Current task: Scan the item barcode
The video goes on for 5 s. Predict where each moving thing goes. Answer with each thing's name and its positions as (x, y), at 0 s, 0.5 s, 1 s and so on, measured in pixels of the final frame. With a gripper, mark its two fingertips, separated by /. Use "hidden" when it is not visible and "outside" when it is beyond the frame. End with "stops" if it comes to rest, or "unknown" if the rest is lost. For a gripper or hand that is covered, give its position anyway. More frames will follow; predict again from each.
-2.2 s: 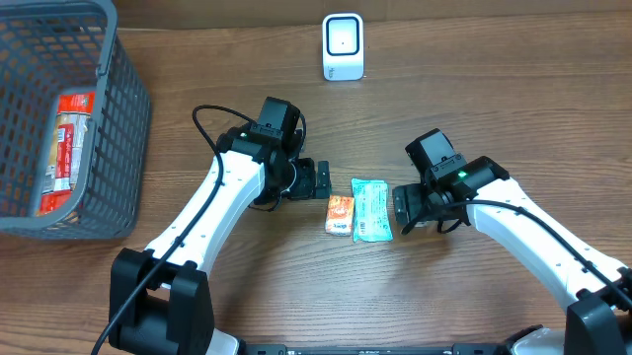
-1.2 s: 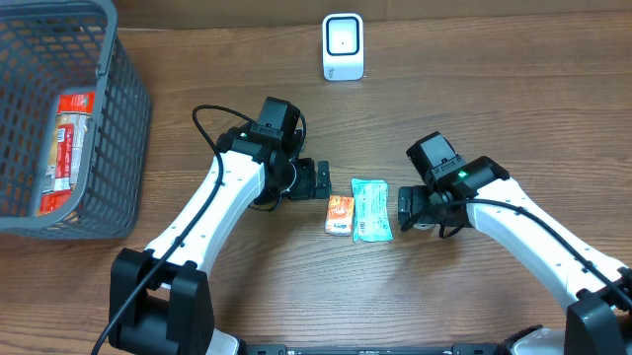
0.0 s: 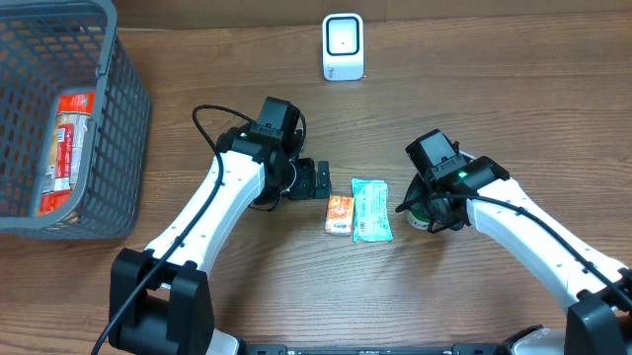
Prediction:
robot's left gripper: (283, 195)/(328, 190) (283, 195)/(328, 190) (283, 195)/(328, 190) (283, 195)/(328, 190) (283, 195)/(328, 190) (283, 195)/(328, 190) (283, 195)/(328, 190) (286, 185)/(330, 180) (224, 106)/(274, 96) outside/(54, 52) (6, 136)/(56, 114)
robot's right gripper: (416, 203)/(443, 214) (407, 215)/(455, 208) (406, 212)/(448, 216) (403, 210)/(441, 214) (405, 205)/(454, 210) (471, 157)/(522, 172) (502, 154)/(553, 173) stops

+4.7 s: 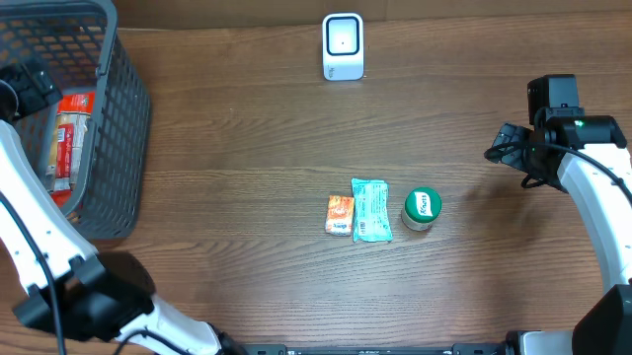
long spaghetti pack with red ends: (67, 156) (67, 156) (68, 154) (68, 128) (56, 103) (54, 100) (235, 153) (300, 199) (309, 207) stops
thin red stick sachet: (64, 157) (64, 157) (65, 155) (57, 123) (40, 94) (34, 98) (222, 142) (293, 187) hidden hidden (269, 206)
robot's left gripper: outside/(44, 82) (26, 155)/(73, 137) (56, 171)/(92, 158) (73, 159)/(81, 156) (41, 85)/(49, 83) (44, 89)/(53, 84) (245, 148)/(250, 147) (300, 207)/(305, 206) (291, 210)/(325, 207) (296, 188)/(332, 186) (261, 196)/(289, 193)

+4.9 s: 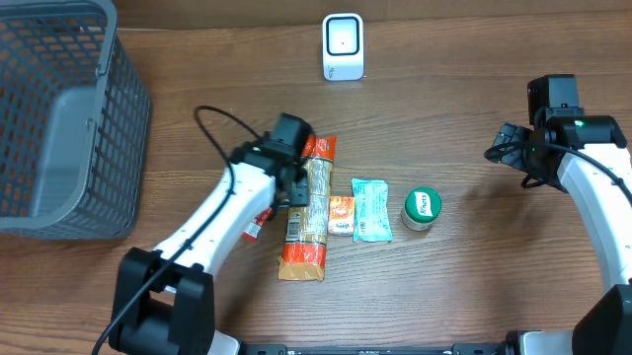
thin red stick sachet: (269, 206) (268, 207) (268, 207) (266, 209) (264, 210) (264, 210) (264, 210) (263, 210) (264, 201) (284, 189) (308, 196)
robot's left gripper: (269, 197)/(298, 196) (255, 194)/(269, 196) (261, 213)/(269, 214) (265, 218)/(265, 218) (254, 193)/(278, 196) (251, 227)/(277, 229) (258, 225)/(274, 227) (268, 228)/(268, 228) (259, 215)/(259, 215) (288, 204)/(288, 204) (309, 210)/(309, 210)

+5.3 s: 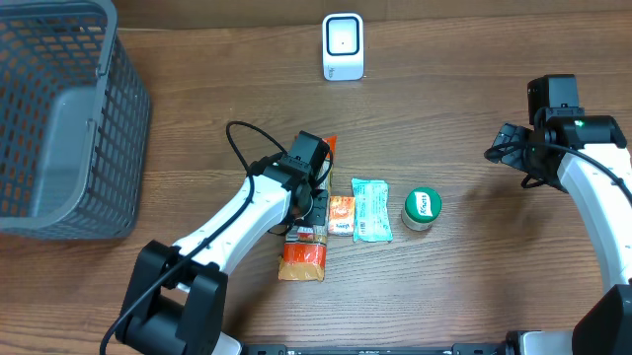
robot's left gripper: (307, 216)/(308, 216) (296, 210)/(319, 211) (261, 199)/(280, 197) (263, 232)/(281, 229) (269, 234)/(285, 232) (205, 187)/(247, 177) (190, 190)/(237, 176) stops
robot's right gripper: (502, 154)/(553, 173) (502, 154)/(553, 173) (502, 154)/(553, 173) (502, 154)/(553, 173) (502, 154)/(553, 173) (502, 154)/(553, 173) (502, 154)/(553, 173) (502, 154)/(553, 173) (486, 156)/(535, 176) (444, 173)/(498, 182) (408, 191)/(456, 190)

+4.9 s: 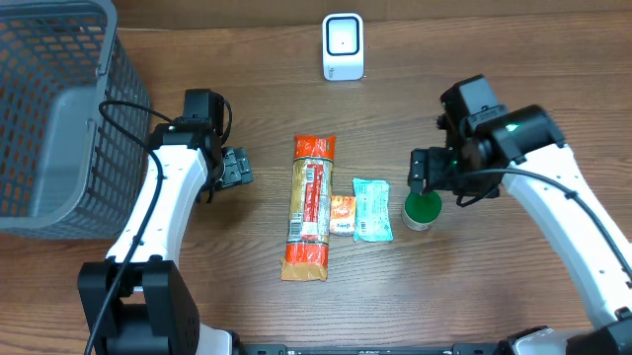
green-lidded jar: (422, 208) (422, 208) (422, 208) (424, 204) (426, 200) (426, 200) (427, 200) (428, 196) (427, 178) (426, 157) (415, 137)
robot's right gripper: (411, 185)/(459, 187) (406, 205)/(450, 200) (405, 210)/(442, 204) (411, 202)/(444, 197) (413, 195)/(456, 189) (413, 200)/(451, 194) (414, 205)/(449, 200) (420, 207)/(448, 203) (414, 176)/(444, 172) (408, 153)/(441, 149) (404, 149)/(438, 145)

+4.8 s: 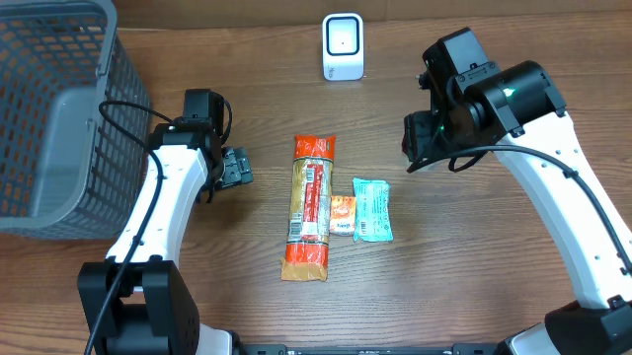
green-lidded jar: (427, 144) (397, 126) hidden hidden (348, 25) (339, 12) (338, 7) (340, 6) (340, 8) (339, 12) (339, 15)
robot's right gripper: (410, 149)/(443, 145) (381, 130)/(411, 126) (367, 92)/(397, 88) (346, 50)/(375, 47) (328, 24)/(356, 20) outside (325, 1)/outside outside outside (331, 7)/(356, 7) (332, 10)/(358, 9)

